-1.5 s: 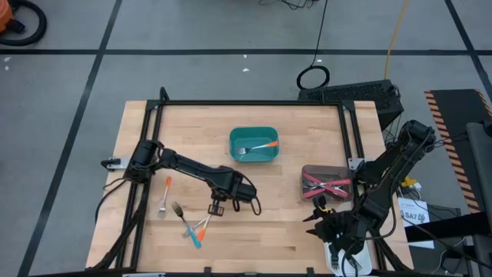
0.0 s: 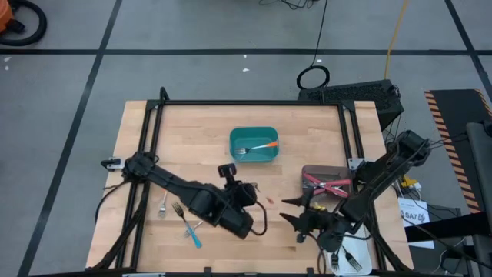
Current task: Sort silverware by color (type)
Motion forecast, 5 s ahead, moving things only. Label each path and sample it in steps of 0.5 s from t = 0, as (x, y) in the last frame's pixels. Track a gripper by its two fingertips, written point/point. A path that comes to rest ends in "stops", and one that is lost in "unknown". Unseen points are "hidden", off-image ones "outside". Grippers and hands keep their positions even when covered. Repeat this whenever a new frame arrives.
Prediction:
orange-handled fork: (259, 192) (263, 192) (266, 193) (270, 194) (268, 196) (263, 180) (262, 157) (265, 140) (261, 138) (256, 140) (254, 149)
robot's left gripper: (249, 183)/(249, 183) (246, 190)/(246, 190) (248, 192)/(248, 192) (248, 193)/(248, 193) (244, 194)/(248, 199) (236, 201)/(240, 208) (229, 215)/(233, 222) stops
robot's right gripper: (280, 213)/(282, 201) (273, 203)/(279, 190) (280, 194)/(285, 187) (281, 193)/(281, 192) (280, 193)/(281, 193) (277, 183)/(277, 183) (268, 151)/(268, 151) (271, 140)/(271, 140) (272, 138)/(272, 137) (265, 138)/(265, 137) (265, 144)/(267, 137)

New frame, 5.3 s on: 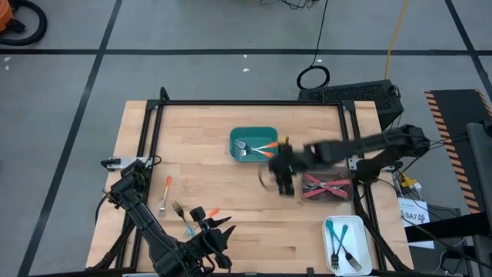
teal-handled fork: (187, 225) (187, 225) (187, 225) (187, 225) (187, 225) (187, 225) (187, 225) (187, 225) (190, 226) (193, 229) (206, 227)
robot's left gripper: (232, 216)/(236, 224) (228, 225)/(230, 232) (219, 232)/(217, 239) (216, 217)/(215, 224) (183, 192)/(185, 196) (178, 196)/(181, 199) (172, 197)/(177, 201) (172, 199)/(178, 204) (175, 204)/(180, 209) (179, 207)/(179, 207) (192, 206)/(192, 206)
robot's right gripper: (269, 176)/(269, 167) (290, 230)/(288, 221) (298, 241)/(294, 231) stops

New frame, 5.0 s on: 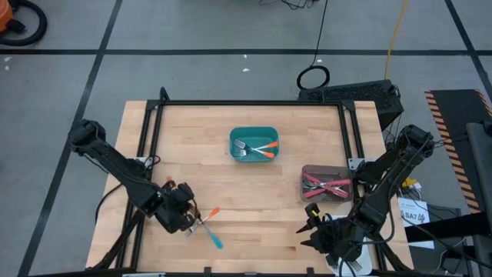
teal-handled fork: (206, 227) (213, 212) (226, 209) (233, 208) (241, 206) (248, 205) (248, 203) (264, 207) (280, 212) (304, 217) (327, 232)
robot's left gripper: (192, 206)/(192, 206) (199, 199)/(199, 199) (209, 197)/(209, 197) (220, 198)/(220, 198) (224, 198)/(224, 198) (225, 200)/(225, 200) (224, 200)/(225, 203) (223, 199)/(227, 206) stops
robot's right gripper: (300, 243)/(296, 234) (299, 243)/(295, 233) (281, 223)/(282, 211) (263, 219)/(266, 204) (258, 215)/(260, 202) (259, 209)/(259, 207) (263, 205)/(263, 205) (277, 205)/(277, 205) (296, 209)/(296, 209) (325, 214)/(325, 214) (356, 226)/(356, 226)

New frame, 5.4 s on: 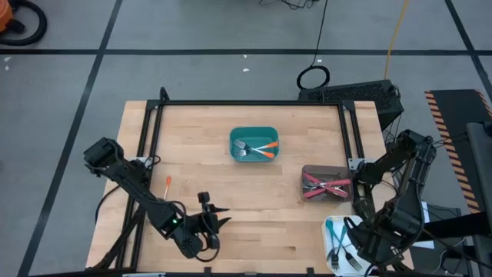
robot's left gripper: (230, 209)/(231, 216) (235, 218)/(235, 226) (236, 216)/(236, 224) stops
robot's right gripper: (371, 233)/(371, 233) (378, 235)/(378, 235) (382, 230)/(382, 229) (379, 233)/(379, 232) (373, 230)/(372, 229) (367, 229)/(362, 219) (345, 224)/(341, 217) (338, 211)/(337, 209) (339, 215)/(339, 214) (336, 223)/(336, 222) (345, 226)/(345, 226)

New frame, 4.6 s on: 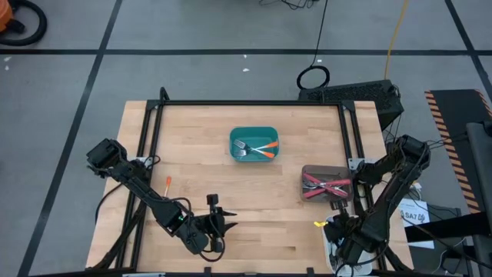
robot's left gripper: (237, 214)/(238, 222) (237, 214)/(238, 222) (237, 214)/(238, 222) (237, 214)/(238, 222) (238, 213)/(239, 221) (237, 213)/(238, 221) (215, 201)/(219, 207) (209, 211)/(213, 219) (205, 214)/(210, 224) (199, 218)/(203, 226) (197, 218)/(201, 226)
robot's right gripper: (336, 222)/(336, 222) (348, 227)/(348, 227) (351, 224)/(351, 224) (351, 228)/(351, 228) (351, 229)/(351, 229) (349, 227)/(349, 227) (316, 224)/(316, 224) (314, 228)/(314, 228) stops

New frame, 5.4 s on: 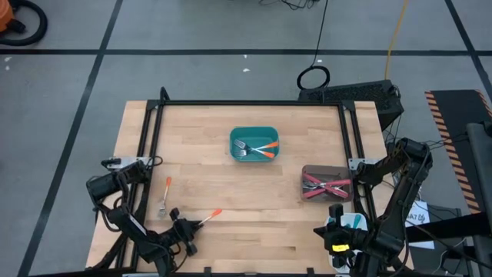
orange-handled fork: (203, 222) (204, 222) (213, 221) (224, 219) (235, 219) (247, 220) (258, 220) (264, 222) (264, 222) (264, 222) (264, 214)
robot's left gripper: (200, 220)/(201, 224) (201, 222)/(201, 222) (202, 219)/(202, 220) (214, 222)/(214, 222) (235, 219)/(235, 219) (253, 215)/(253, 216) (259, 221)/(259, 221) (262, 221)/(262, 222) (261, 221)/(261, 222) (261, 220)/(261, 223) (259, 210)/(262, 222)
robot's right gripper: (313, 229)/(313, 228) (312, 228)/(312, 228) (310, 230)/(310, 229) (299, 228)/(299, 227) (294, 231)/(294, 230) (294, 230)/(294, 230) (294, 227)/(294, 218) (283, 226)/(285, 212) (279, 223)/(279, 215) (279, 221)/(279, 218) (281, 213)/(281, 210)

